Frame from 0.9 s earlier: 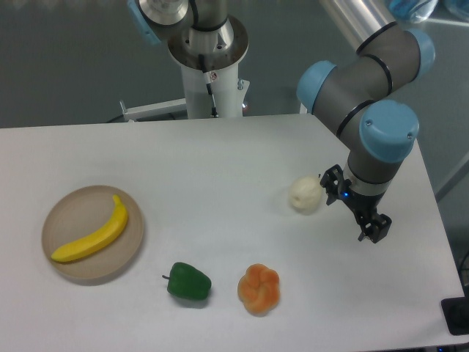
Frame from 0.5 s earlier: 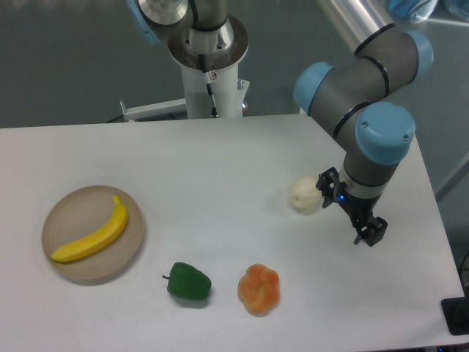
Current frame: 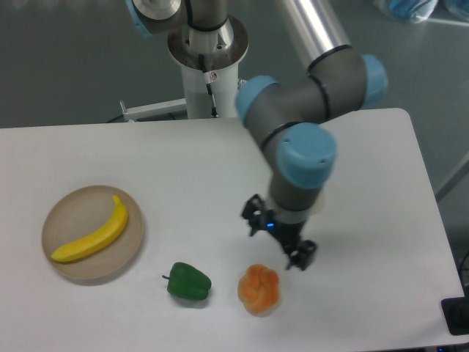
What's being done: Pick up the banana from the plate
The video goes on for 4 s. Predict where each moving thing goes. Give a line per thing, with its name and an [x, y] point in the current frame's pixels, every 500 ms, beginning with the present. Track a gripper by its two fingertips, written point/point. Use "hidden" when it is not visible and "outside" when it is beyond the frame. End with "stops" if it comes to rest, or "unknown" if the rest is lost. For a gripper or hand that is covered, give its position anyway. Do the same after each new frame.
yellow banana: [95, 235] [95, 235] [95, 235] [95, 235] [93, 238] [105, 254] [194, 246] [278, 220] [319, 211]
gripper: [286, 266]/[251, 236] [180, 258]/[155, 226] [116, 245]/[93, 216] [112, 245]/[90, 221] [103, 239]/[101, 238] [103, 247]/[103, 247] [212, 246]/[212, 246] [299, 213]/[299, 213] [338, 208]/[338, 208]

